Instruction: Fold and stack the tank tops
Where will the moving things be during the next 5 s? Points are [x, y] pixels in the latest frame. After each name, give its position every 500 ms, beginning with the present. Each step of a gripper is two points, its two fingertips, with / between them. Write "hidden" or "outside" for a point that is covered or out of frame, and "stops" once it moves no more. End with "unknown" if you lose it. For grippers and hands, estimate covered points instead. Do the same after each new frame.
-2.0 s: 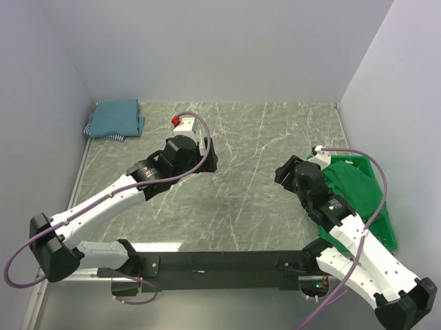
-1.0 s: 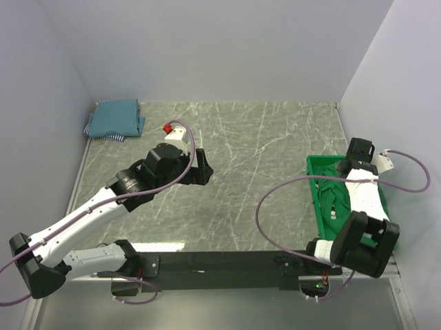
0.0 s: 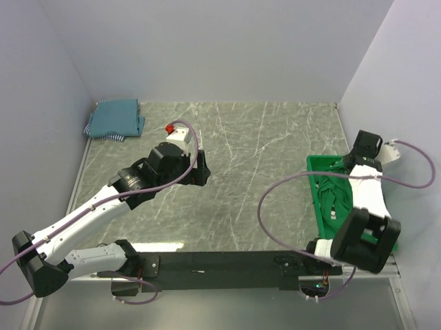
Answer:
green tank top: [349, 196] [290, 112] [210, 144] [207, 162] [207, 162] [209, 158] stops
robot's left gripper: [185, 168]/[209, 172] [169, 157]/[193, 155] [159, 160]/[181, 153] [174, 186]/[190, 176] [178, 191]/[190, 180] [174, 162]/[185, 154] [183, 135]/[201, 127] [169, 170]/[178, 164] [178, 197]/[189, 191] [176, 205]/[185, 200] [178, 205]/[186, 201]
robot's right gripper: [351, 165]/[351, 165] [336, 67]/[336, 67] [234, 129]/[242, 131] [232, 157]/[240, 158] [245, 178]/[252, 179] [239, 190]/[239, 190] [210, 193]/[215, 192] [245, 166]/[249, 167] [251, 166]/[255, 167] [254, 170]/[258, 171] [255, 171]/[259, 172]

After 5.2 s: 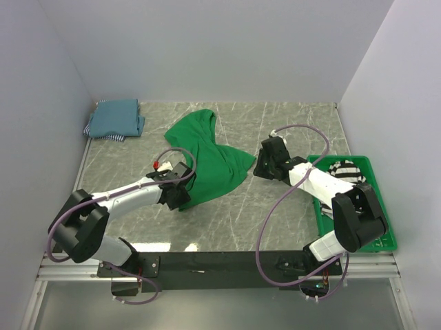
green tank top: [207, 158] [207, 158] [202, 155] [198, 153] [197, 153] [197, 152] [198, 152] [200, 151] [203, 146] [212, 149] [208, 113]
robot's left gripper: [178, 205]/[185, 202] [181, 201]/[181, 201] [173, 175]/[173, 175] [166, 155]/[166, 155] [164, 155]/[164, 155] [163, 151]/[163, 151] [163, 151]/[163, 151] [164, 152]/[164, 152] [156, 139]/[156, 139] [115, 104]/[115, 104] [146, 67]/[146, 67]
robot's right gripper: [255, 172]/[259, 173] [257, 171]/[261, 172] [256, 164]/[260, 165] [245, 169]/[249, 171] [232, 178]/[237, 180] [232, 182]/[238, 185] [236, 185]/[241, 187] [230, 185]/[233, 186] [257, 147]/[257, 147] [310, 86]/[310, 86] [268, 61]/[268, 61]

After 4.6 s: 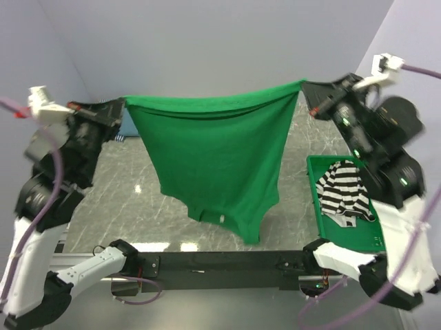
green tank top: [216, 156] [205, 97] [206, 124] [209, 153] [212, 168] [214, 171] stops
robot's left gripper: [124, 97]/[124, 97] [147, 53]/[147, 53] [154, 121]/[154, 121] [163, 206]/[163, 206] [163, 210]/[163, 210] [160, 218]/[167, 206] [160, 168]/[169, 157] [158, 151]/[167, 143] [159, 150]/[167, 142] [161, 151]/[168, 143] [162, 158]/[170, 150]
robot's right gripper: [301, 80]/[301, 80] [270, 44]/[270, 44] [268, 129]/[268, 129] [263, 200]/[263, 200] [270, 204]/[270, 204] [275, 205]/[281, 208] [229, 195]/[237, 195] [172, 212]/[178, 211] [169, 219]/[175, 217] [166, 224]/[172, 221] [180, 224]/[180, 224]

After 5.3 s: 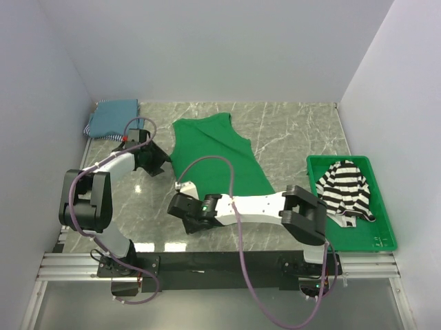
green tank top: [215, 175] [213, 175] [211, 176] [206, 177] [205, 177] [207, 177] [207, 177] [207, 177] [206, 177] [202, 174] [198, 169]
robot's left gripper: [164, 170]/[171, 161] [169, 165]/[174, 160] [166, 161]/[166, 161] [152, 154]/[152, 154] [173, 144]/[173, 144] [186, 151]/[186, 151] [186, 151]/[188, 150] [184, 145]/[189, 141] [180, 151]/[180, 151] [178, 147]/[179, 146] [174, 131]/[186, 125]
robot's right gripper: [190, 227]/[190, 227] [189, 227]/[189, 227] [181, 228]/[181, 228] [165, 225]/[165, 225] [188, 224]/[188, 224] [199, 229]/[199, 229] [201, 229]/[205, 228] [197, 216]/[203, 215] [193, 223]/[196, 221] [160, 224]/[163, 222] [175, 187]/[181, 185]

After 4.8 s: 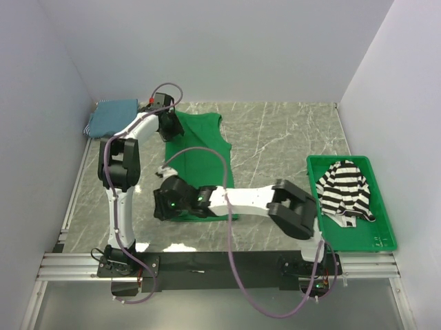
green tank top: [198, 169] [198, 169] [198, 169] [198, 169] [200, 175] [203, 183] stops
robot's left gripper: [174, 140]/[183, 135] [190, 134]/[197, 130] [207, 186]/[208, 185] [207, 195]/[208, 195] [205, 201]/[206, 201] [203, 216]/[206, 216] [204, 205]/[210, 204] [198, 211]/[203, 209] stops
robot's right gripper: [155, 214]/[160, 212] [220, 142]/[227, 144] [235, 144]/[241, 146] [226, 146]/[232, 147] [235, 151]/[235, 151] [243, 165]/[247, 166] [241, 130]/[246, 132] [236, 130]/[242, 132] [236, 132]/[241, 133] [239, 129]/[239, 129] [250, 133]/[250, 133]

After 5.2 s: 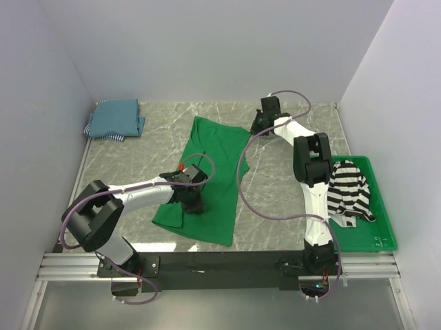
robot's left gripper: [198, 213]/[203, 212] [200, 207]/[210, 205] [224, 229]/[233, 231] [231, 240]/[239, 242] [231, 242]/[231, 242] [231, 240]/[231, 240] [235, 243]/[235, 243] [237, 242]/[237, 242] [220, 236]/[220, 236] [205, 235]/[205, 235] [192, 233]/[192, 233]
robot's right gripper: [251, 133]/[251, 133] [250, 131]/[255, 132] [260, 146]/[264, 148] [259, 165]/[262, 168] [256, 169]/[260, 171] [246, 169]/[250, 171] [249, 167]/[249, 167] [258, 166]/[258, 166] [244, 155]/[244, 155] [219, 152]/[219, 152] [215, 152]/[215, 152]

